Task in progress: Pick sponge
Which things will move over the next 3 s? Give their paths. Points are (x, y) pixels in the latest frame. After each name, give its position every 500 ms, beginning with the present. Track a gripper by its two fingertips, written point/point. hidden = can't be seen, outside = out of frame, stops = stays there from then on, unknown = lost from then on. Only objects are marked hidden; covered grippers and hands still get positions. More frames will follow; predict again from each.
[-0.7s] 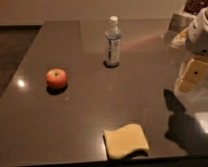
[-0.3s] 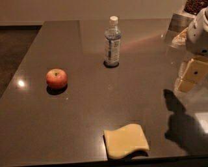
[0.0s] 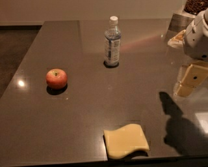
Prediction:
yellow sponge: (126, 141) (126, 141) (126, 141) (126, 141) (126, 141) (125, 138) (122, 129)
robot gripper: (168, 43)/(176, 99) (145, 60)/(165, 123) (124, 80)/(152, 147) (113, 92)/(142, 159) (107, 102)/(135, 164) (107, 111)/(130, 161) (111, 117)/(122, 145)

